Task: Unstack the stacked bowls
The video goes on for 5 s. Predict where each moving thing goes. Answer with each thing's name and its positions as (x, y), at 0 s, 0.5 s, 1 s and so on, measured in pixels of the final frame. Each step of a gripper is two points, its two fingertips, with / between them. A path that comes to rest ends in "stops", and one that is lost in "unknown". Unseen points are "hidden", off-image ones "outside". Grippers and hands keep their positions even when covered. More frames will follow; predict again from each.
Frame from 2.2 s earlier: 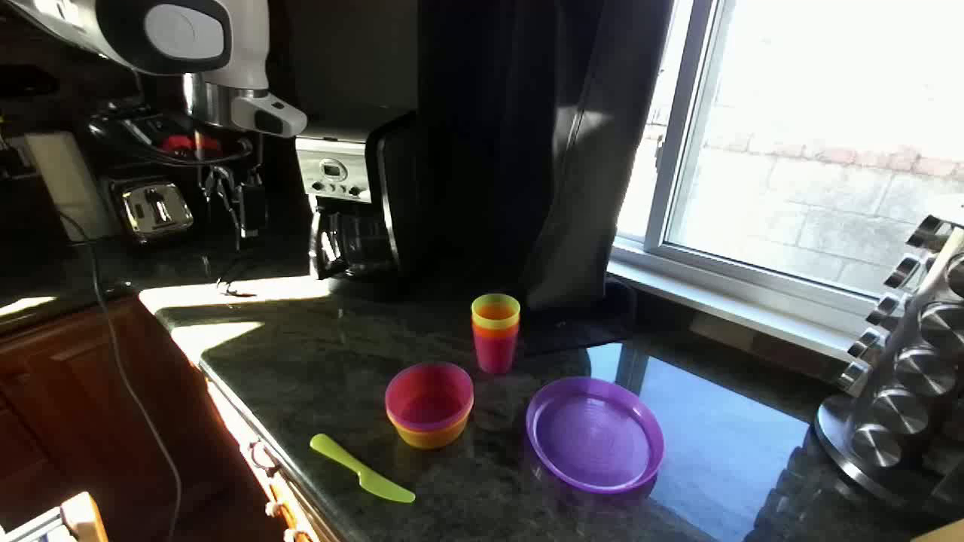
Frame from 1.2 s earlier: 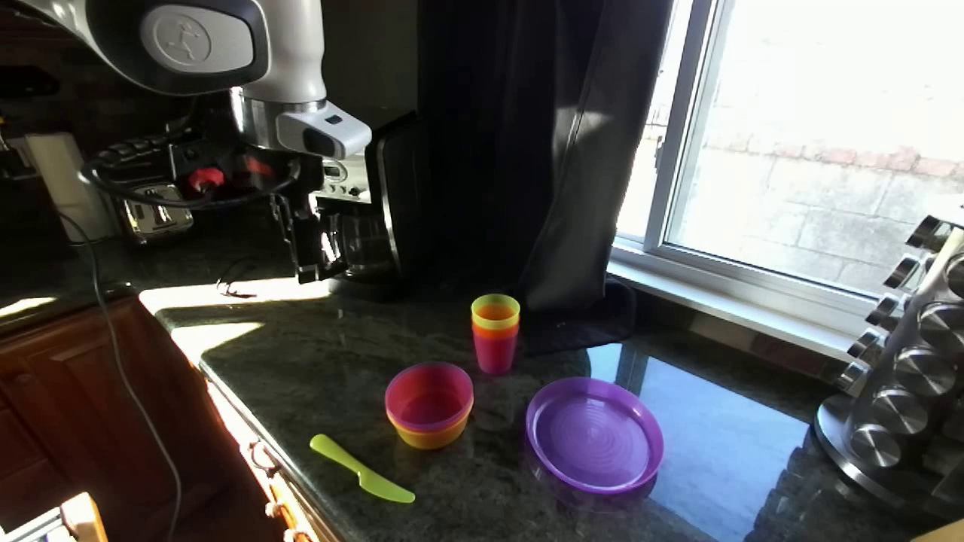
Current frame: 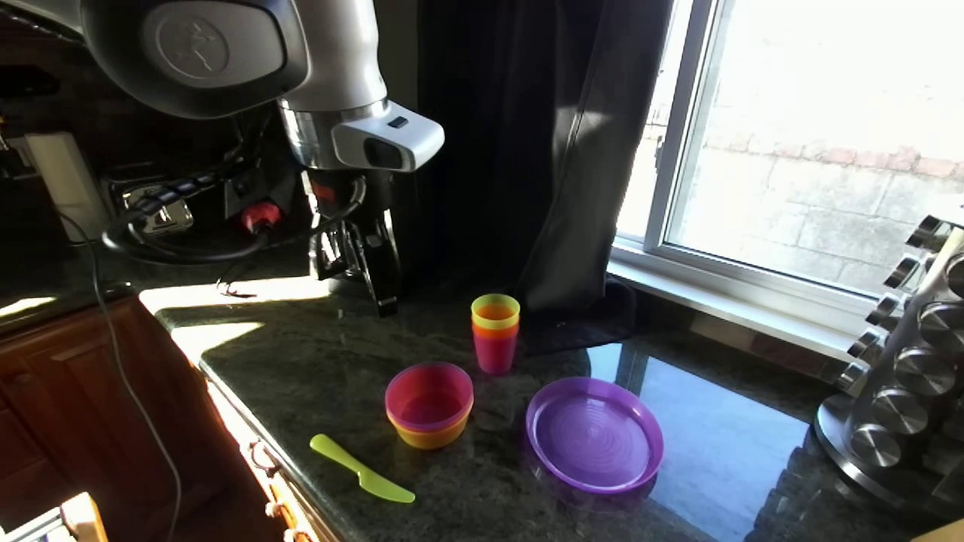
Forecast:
purple plastic bowl: (429, 400) (429, 400) (429, 400) (429, 400) (429, 400) (429, 400) (429, 400) (429, 400) (425, 398) (419, 395) (410, 385)
gripper: (389, 313)/(369, 271) (402, 390)/(370, 341) (410, 426)/(375, 375) (413, 447)/(380, 394) (432, 455)/(402, 404) (428, 442)/(416, 419) (434, 439)/(420, 412) (435, 436)/(424, 416) (433, 426)/(432, 425) (435, 420)/(434, 419) (425, 408)/(424, 407)

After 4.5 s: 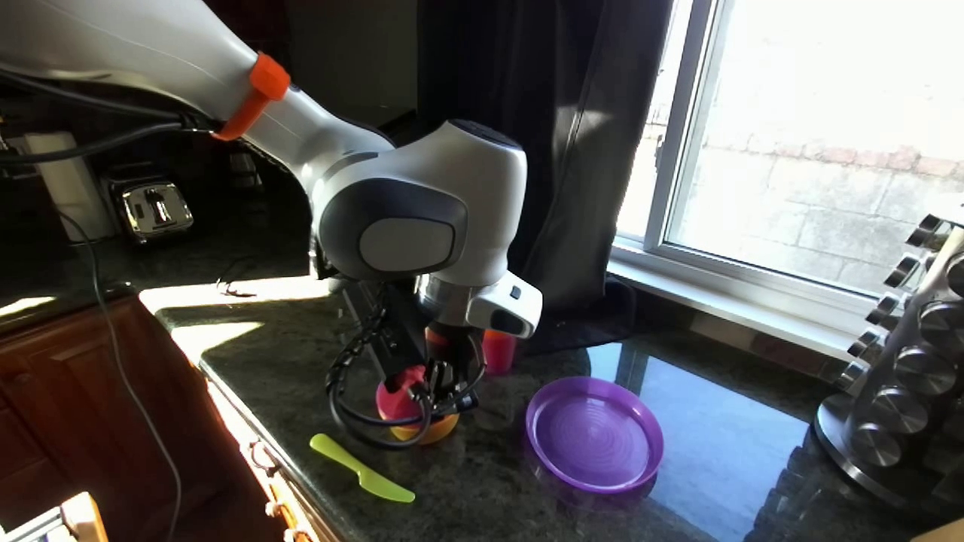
purple plastic bowl: (419, 394) (409, 385) (399, 372) (387, 339) (378, 321) (376, 326) stops
gripper: (435, 419)/(434, 418) (424, 408)/(423, 406) (414, 393)/(413, 392) (406, 358)/(405, 356) (388, 323)/(387, 322) (396, 339)/(395, 338) (394, 344)/(390, 338) (405, 329)/(388, 299) (420, 358)/(394, 309) (420, 402)/(387, 353) (426, 419)/(392, 370)

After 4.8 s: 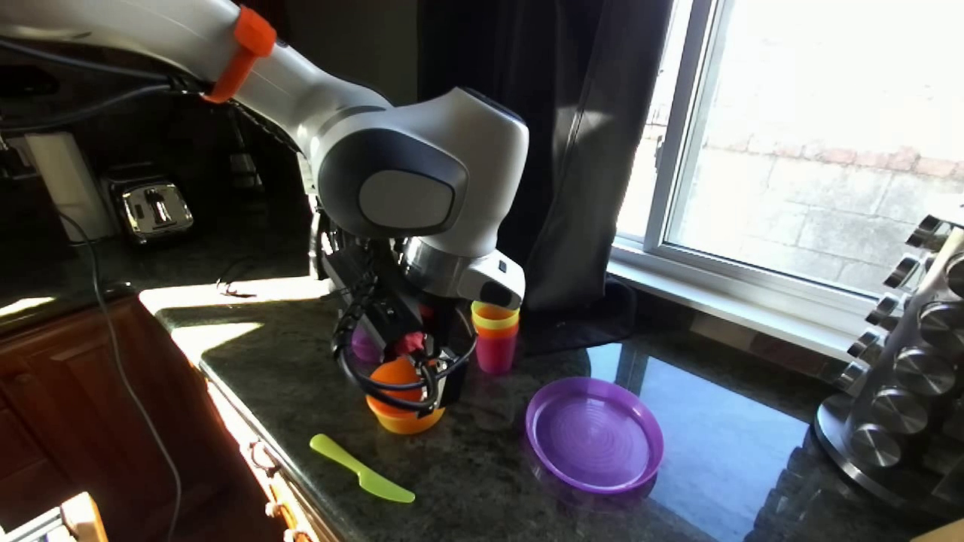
orange plastic bowl: (408, 393) (408, 393) (408, 393) (408, 393) (404, 393) (388, 397) (392, 396) (392, 389) (390, 375) (382, 350) (407, 367)
lime green plastic bowl: (408, 397) (408, 397) (408, 397) (408, 397) (404, 397) (388, 402) (392, 401) (392, 397) stops
gripper: (423, 413)/(389, 364) (427, 429)/(395, 382) (417, 434)/(398, 404) (416, 433)/(399, 407) (414, 427)/(404, 411) (412, 418)/(410, 415) (413, 415)/(413, 414) (413, 408)/(412, 406) (410, 393)/(410, 391) (403, 373)/(402, 371) (429, 398)/(428, 396)

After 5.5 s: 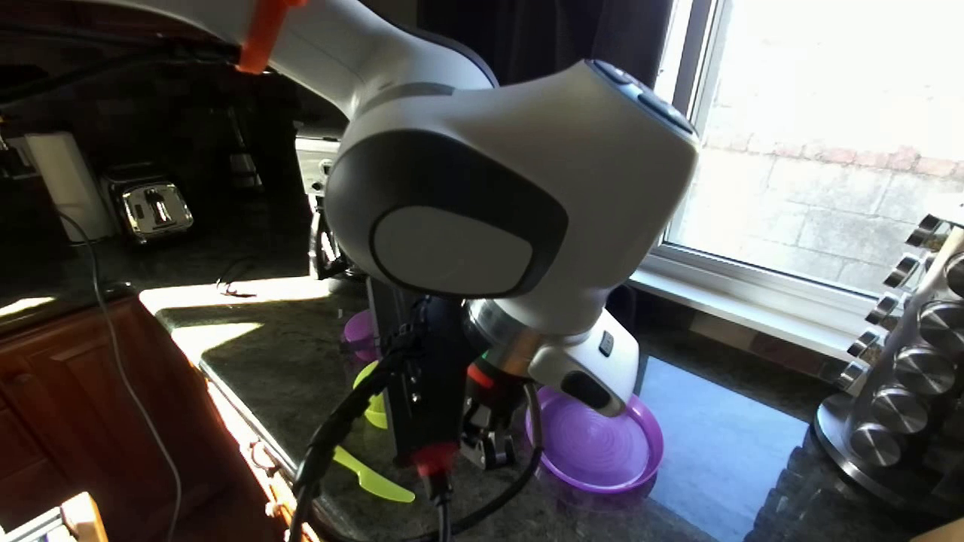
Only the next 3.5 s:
gripper: (452, 444)/(452, 442) (469, 462)/(468, 460) (469, 476)/(469, 473) (472, 489)/(469, 466) (487, 464)/(475, 402) (478, 381)/(455, 318) (424, 335)/(396, 283) (391, 321)/(358, 277)

